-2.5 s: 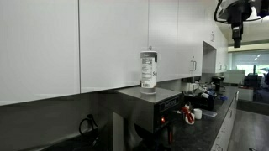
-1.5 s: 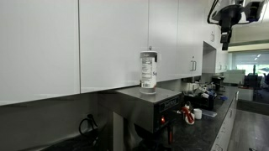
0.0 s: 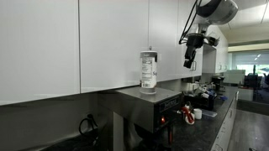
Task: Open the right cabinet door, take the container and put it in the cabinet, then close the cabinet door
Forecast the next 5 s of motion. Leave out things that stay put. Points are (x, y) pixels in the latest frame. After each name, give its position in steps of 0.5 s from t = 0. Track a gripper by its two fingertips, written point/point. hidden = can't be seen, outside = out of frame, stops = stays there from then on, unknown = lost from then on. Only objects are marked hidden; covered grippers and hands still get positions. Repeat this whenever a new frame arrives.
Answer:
white cabinet door: (163, 40) (163, 40) (163, 40) (163, 40) (163, 40) (163, 40) (163, 40) (163, 40) (166, 41) (171, 41) (177, 41)
gripper: (188, 68)/(186, 67) (182, 64)/(180, 64) (170, 62)/(168, 63) (162, 61)/(160, 62) (158, 62)/(156, 64) (157, 63)/(154, 65) (155, 65)/(154, 66) (155, 65)/(154, 66) (160, 66)/(160, 66) (170, 66)/(170, 66) (182, 66)/(182, 66)

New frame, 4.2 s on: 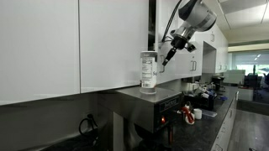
white cabinet door: (167, 41) (173, 41) (180, 42) (188, 42) (192, 42) stops
gripper: (164, 66)/(164, 66) (174, 66)/(174, 66) (188, 66)/(188, 66) (203, 66)/(203, 66) (212, 62)/(213, 62) (230, 52)/(237, 47) (240, 46)/(250, 38) (237, 36)/(249, 27) (221, 35)/(237, 25) (192, 51)/(201, 46) (171, 61)/(173, 60)

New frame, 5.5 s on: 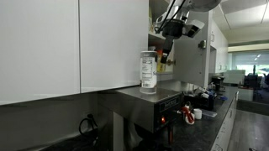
gripper: (163, 63)/(163, 63) (158, 65)/(156, 64) (157, 68)/(156, 69) (156, 69)/(154, 71) (157, 67)/(156, 69) (158, 65)/(157, 67) (156, 66)/(155, 68) (153, 69)/(152, 73) (149, 71)/(149, 74) (147, 71)/(147, 73) (154, 71)/(154, 72)

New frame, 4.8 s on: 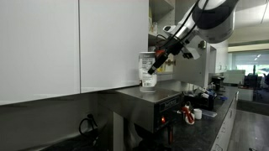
white and grey sugar container: (148, 72) (159, 71) (162, 67) (165, 64) (167, 61) (170, 58) (170, 58) (167, 56) (165, 55) (162, 55) (160, 55)
gripper: (150, 71)/(149, 73) (162, 70)/(161, 72) (168, 66)/(167, 68) (167, 64)/(163, 66) (169, 61)/(163, 63) (174, 57)/(168, 59) (174, 57)/(168, 59) (171, 56)/(165, 58) (169, 55)/(163, 57) (166, 56)/(160, 57) (163, 55)/(158, 56)

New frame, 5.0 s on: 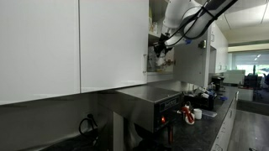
white and grey sugar container: (160, 55) (158, 55) (156, 57) (153, 58) stops
gripper: (163, 55)/(158, 56) (161, 56)/(156, 57) (160, 56)/(154, 57) (156, 59)/(151, 59) (154, 58)/(150, 58) (152, 56)/(147, 56) (152, 55)/(148, 55) (154, 56)/(149, 56) (155, 58)/(151, 57) stops

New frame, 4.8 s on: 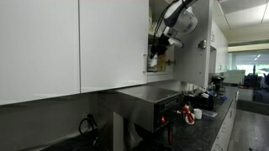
gripper: (155, 59)/(151, 58) (154, 59)/(150, 59) (152, 59)/(148, 60) (152, 59)/(147, 59) (153, 56)/(146, 56) (155, 56)/(149, 55) (161, 54)/(154, 53) (166, 55)/(160, 54) (166, 57)/(161, 56) (158, 60)/(154, 59) (160, 63)/(155, 62)

